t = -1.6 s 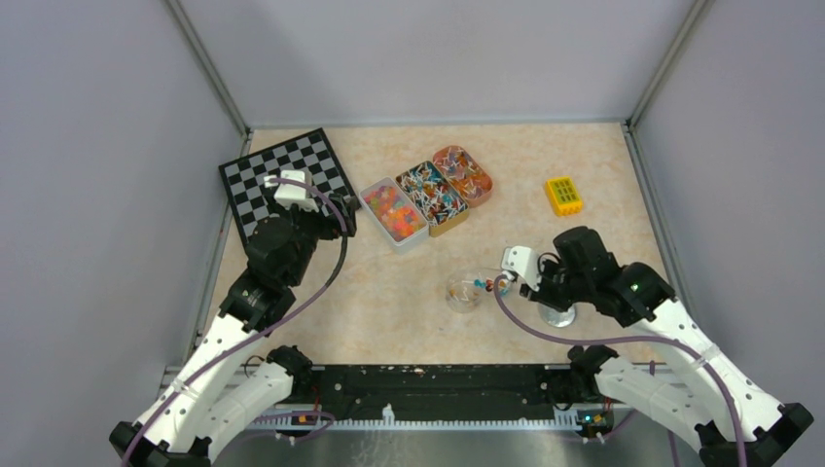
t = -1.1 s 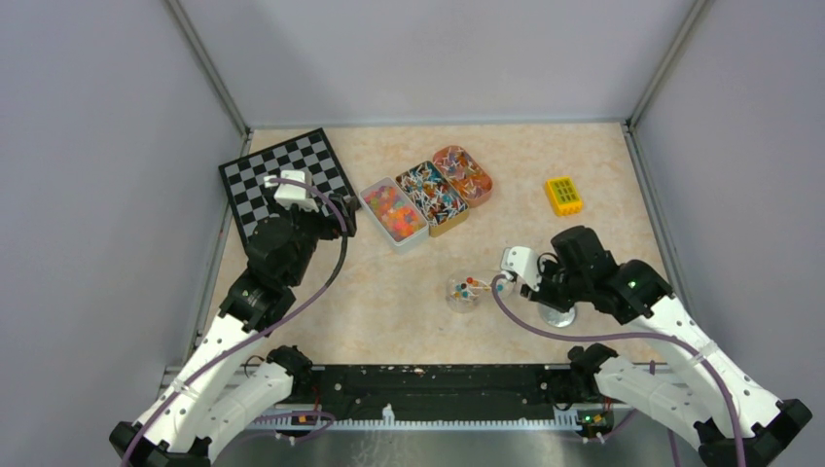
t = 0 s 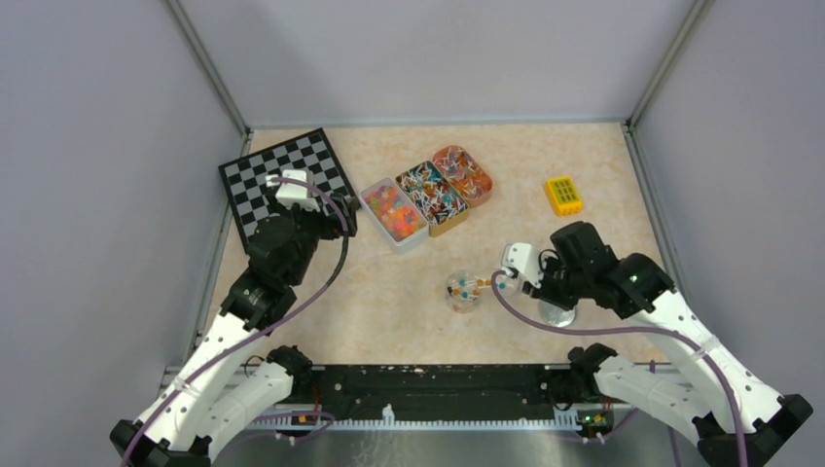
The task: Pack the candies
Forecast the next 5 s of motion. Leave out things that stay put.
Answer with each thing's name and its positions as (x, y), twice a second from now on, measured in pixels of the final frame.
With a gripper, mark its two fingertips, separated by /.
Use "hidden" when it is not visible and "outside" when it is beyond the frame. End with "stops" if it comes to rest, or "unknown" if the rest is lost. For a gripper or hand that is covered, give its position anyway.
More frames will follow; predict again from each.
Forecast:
clear plastic scoop: (489, 283) (492, 282) (499, 280) (507, 278) (488, 234) (463, 203) (453, 196) (449, 199) (446, 203) stops
robot's right gripper: (543, 295)/(545, 286) (543, 296)/(545, 287) (541, 295)/(544, 286) (542, 294)/(544, 284) (523, 252)/(528, 244) (488, 217)/(496, 213) (460, 213)/(468, 210) (459, 212)/(467, 210) (457, 214)/(464, 211) (453, 211)/(460, 209) (451, 218)/(458, 216)

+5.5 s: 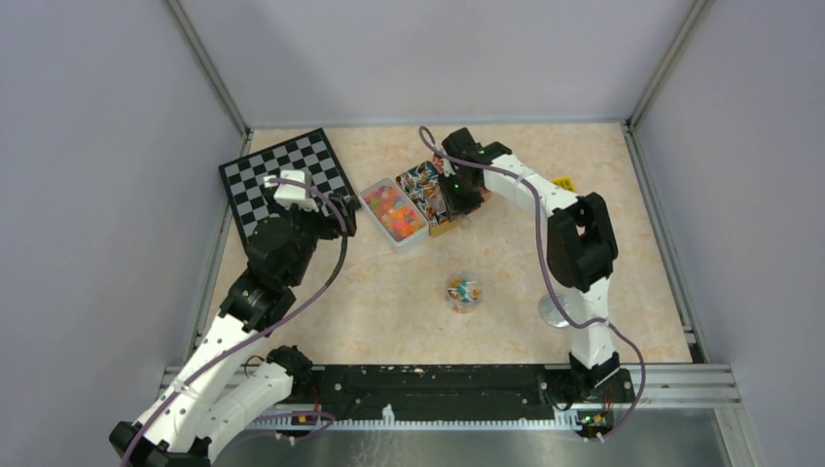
clear plastic scoop: (440, 204) (438, 201) (438, 197) (437, 192) (439, 191) (455, 217) (479, 264) (489, 285) (489, 288) (488, 286) (486, 282)
robot's right gripper: (451, 220)/(458, 217) (453, 223)/(460, 220) (458, 226)/(465, 223) (461, 219)/(467, 214) (469, 217)/(475, 211) (500, 240)/(504, 231) (526, 283)/(528, 274) (541, 300)/(542, 290) stops

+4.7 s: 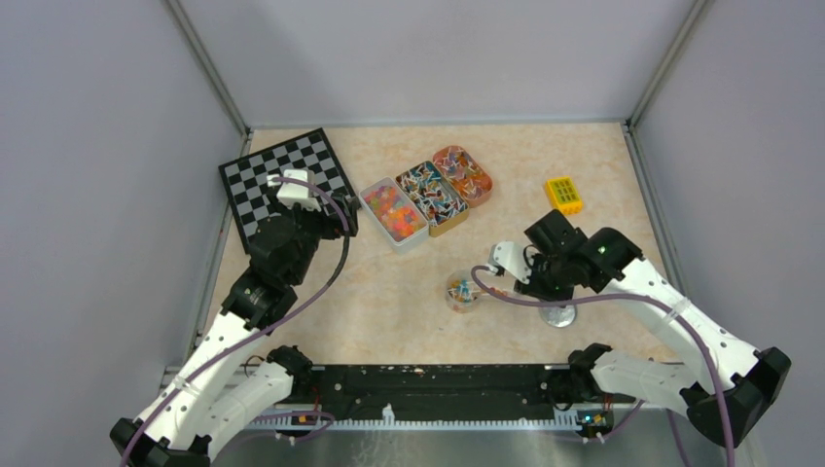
clear plastic scoop: (487, 285) (485, 280) (483, 276) (483, 263) (471, 253) (454, 245) (455, 232) (466, 214) (478, 195) stops
robot's left gripper: (315, 195)/(355, 197) (315, 195)/(355, 197) (315, 195)/(355, 197) (315, 195)/(355, 197) (354, 196)/(387, 210) (390, 210)/(411, 228) (394, 215)/(417, 234) (344, 196)/(381, 208) stops
robot's right gripper: (545, 299)/(547, 290) (544, 297)/(546, 287) (543, 295)/(545, 286) (539, 290)/(541, 280) (499, 271)/(503, 262) (486, 257)/(489, 248) (477, 248)/(480, 238) (485, 215)/(492, 208) (503, 186)/(511, 181) (497, 179)/(504, 175) (492, 184)/(499, 180)

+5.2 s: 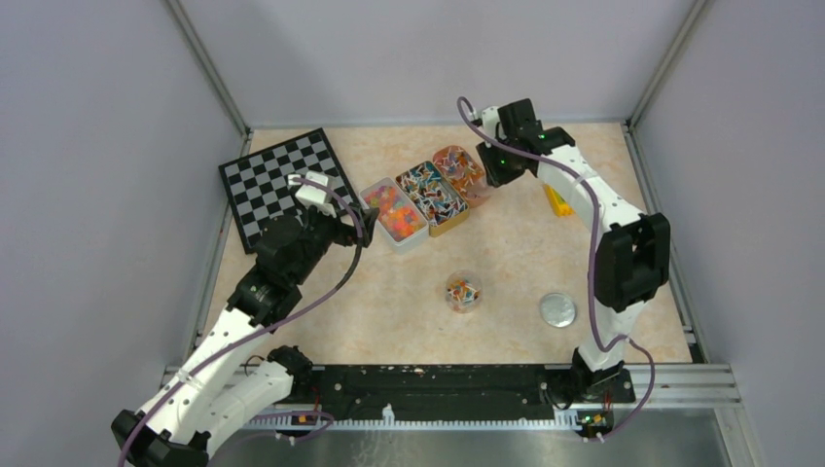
robot's right gripper: (490, 182)/(497, 178) (488, 186)/(495, 182) (489, 196)/(495, 192) (490, 200)/(497, 196) (490, 198)/(497, 195) (488, 199)/(494, 195) (486, 204)/(493, 200) (488, 207)/(494, 203) (493, 200)/(499, 196) (497, 220)/(503, 216) (491, 211)/(497, 204)

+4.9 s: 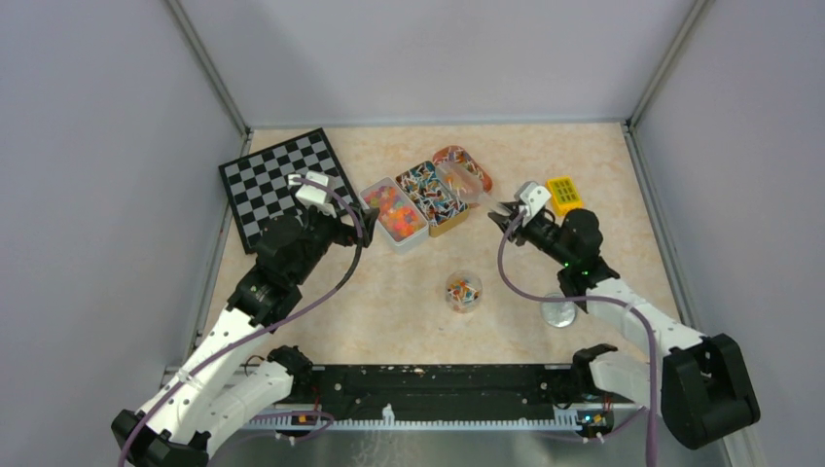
clear plastic scoop: (467, 186) (468, 196) (477, 244) (483, 278) (486, 278) (488, 256) (484, 208) (481, 184) (478, 186) (475, 187) (470, 185)
robot's right gripper: (491, 210)/(497, 204) (503, 217)/(508, 207) (518, 264)/(521, 254) (527, 287)/(528, 277) (530, 288)/(531, 278) (520, 261)/(523, 251) (506, 189)/(514, 183) (495, 189)/(503, 184) (494, 187)/(501, 182) (491, 195)/(498, 191) (493, 202)/(500, 198)

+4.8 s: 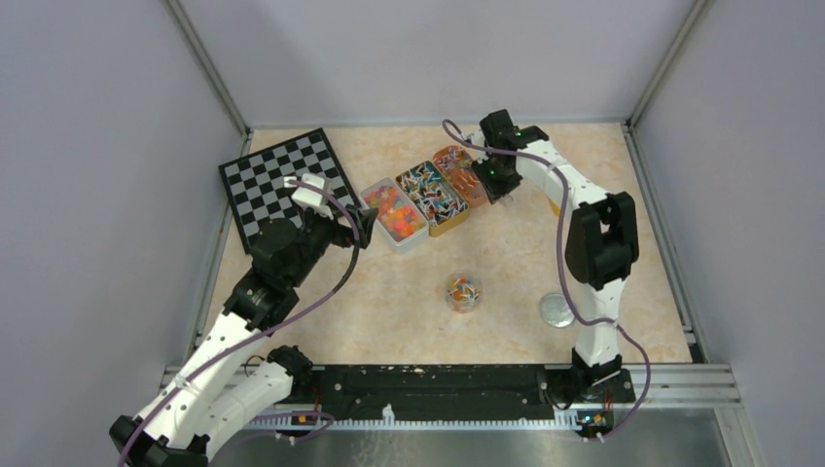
clear plastic scoop: (470, 186) (468, 182) (466, 179) (465, 176) (466, 174) (467, 175) (472, 182) (480, 222) (487, 260) (485, 278) (485, 287)
robot's right gripper: (493, 201)/(500, 197) (493, 204)/(500, 200) (493, 209)/(499, 205) (493, 212)/(499, 207) (488, 214)/(495, 210) (491, 206)/(498, 202) (501, 211)/(507, 205) (518, 241)/(523, 234) (531, 278)/(534, 269) (534, 291)/(536, 282) (534, 296)/(536, 287)

